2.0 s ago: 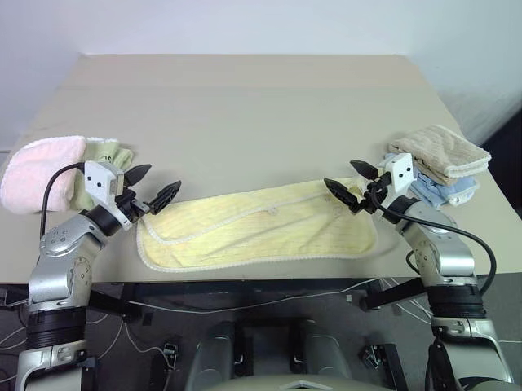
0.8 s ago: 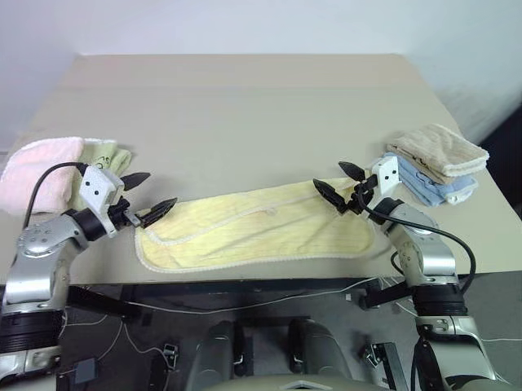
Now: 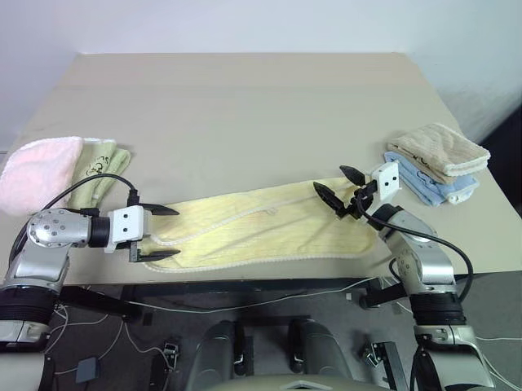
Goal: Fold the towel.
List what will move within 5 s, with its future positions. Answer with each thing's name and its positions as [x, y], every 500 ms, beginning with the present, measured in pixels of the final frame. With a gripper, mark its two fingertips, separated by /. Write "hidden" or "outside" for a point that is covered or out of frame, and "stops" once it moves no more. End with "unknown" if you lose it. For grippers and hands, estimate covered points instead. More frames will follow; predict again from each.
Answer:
yellow towel: [258, 226] [258, 226] [258, 226] [258, 225] [258, 225] [258, 225] [254, 169] [251, 148] [245, 170] [240, 187] [239, 186]
left gripper: [180, 213]/[181, 251] [175, 210]/[177, 240] [168, 225]/[172, 231] [169, 206]/[174, 212] [170, 202]/[175, 208] [171, 202]/[176, 208] [139, 119]/[143, 122] [130, 163]/[135, 166] [133, 168]/[137, 172] [137, 173]/[142, 177] [153, 170]/[165, 181]
right gripper: [313, 182]/[339, 166] [315, 182]/[341, 168] [316, 183]/[343, 167] [339, 193]/[359, 164] [343, 191]/[357, 161] [348, 186]/[349, 181] [361, 124]/[363, 119] [362, 173]/[365, 169] [352, 170]/[354, 166] [341, 165]/[343, 160] [338, 174]/[340, 173]

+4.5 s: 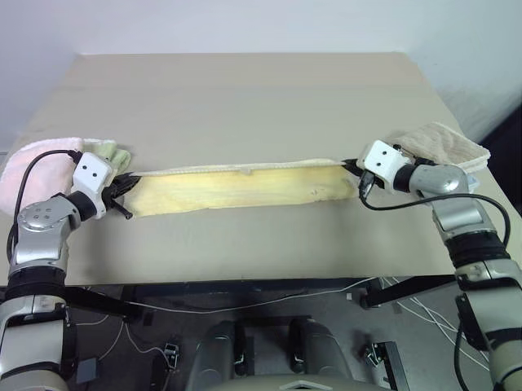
yellow towel: [240, 187] [239, 186] [238, 184] [236, 182] [231, 184] [232, 183] [289, 178] [265, 181] [257, 182] stops
left gripper: [137, 173]/[142, 177] [153, 170]/[165, 181] [170, 167]/[187, 184] [192, 166]/[214, 190] [208, 178]/[228, 201] [208, 178]/[229, 201] [210, 180]/[231, 203] [213, 181]/[234, 204] [213, 184]/[234, 206] [211, 185]/[233, 204] [208, 192]/[231, 199]
right gripper: [341, 165]/[343, 160] [338, 174]/[340, 173] [335, 182]/[337, 185] [334, 180]/[340, 194] [328, 162]/[334, 188] [333, 169]/[335, 174] [387, 162]/[389, 167] [322, 177]/[324, 176] [290, 184]/[298, 177] [289, 181]/[308, 160] [287, 180]/[295, 171]

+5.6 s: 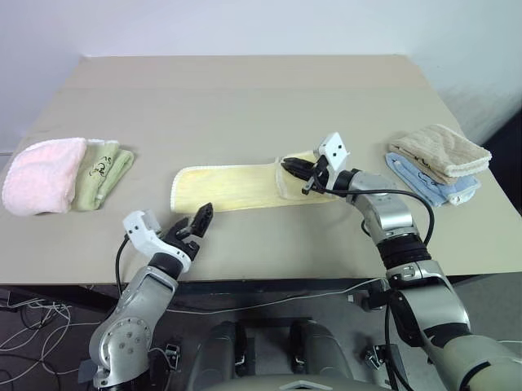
yellow towel: [258, 183] [258, 183] [257, 183] [244, 180] [222, 171] [258, 171] [269, 178] [270, 181] stops
left gripper: [188, 217]/[210, 203] [181, 200]/[192, 186] [180, 200]/[186, 183] [168, 189]/[171, 183] [175, 159]/[178, 154] [276, 155]/[281, 153] [305, 176]/[314, 178] [284, 158]/[308, 170] [249, 161]/[259, 164] [241, 182]/[245, 184] [201, 172]/[205, 174]
right gripper: [281, 164]/[283, 159] [286, 154]/[290, 149] [290, 153]/[293, 148] [290, 154]/[293, 149] [296, 153]/[300, 148] [309, 149]/[313, 144] [320, 151]/[324, 146] [315, 149]/[318, 145] [289, 163]/[292, 160] [277, 181]/[281, 177] [298, 163]/[306, 159]

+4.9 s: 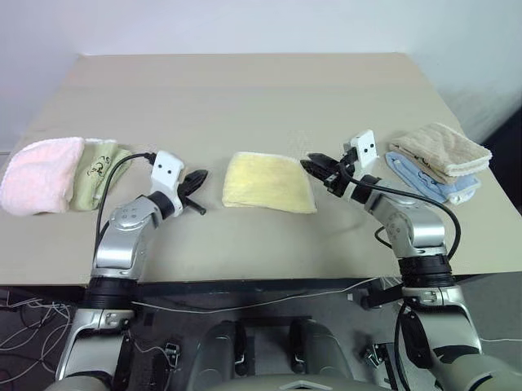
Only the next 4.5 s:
yellow towel: [268, 182] [268, 182] [262, 182] [258, 182] [286, 172] [354, 156] [423, 139] [448, 131] stops
left gripper: [204, 170]/[208, 172] [190, 180]/[194, 182] [195, 182]/[199, 184] [199, 186]/[203, 187] [205, 186]/[209, 188] [214, 187]/[219, 188] [224, 187]/[228, 189] [228, 185]/[232, 186] [218, 180]/[222, 181] [205, 178]/[209, 179]
right gripper: [300, 160]/[308, 154] [290, 173]/[296, 179] [265, 179]/[273, 188] [269, 180]/[275, 186] [300, 168]/[303, 175] [369, 149]/[369, 159] [437, 131]/[436, 144] [467, 119]/[472, 129] [390, 136]/[413, 125] [294, 170]/[322, 151]

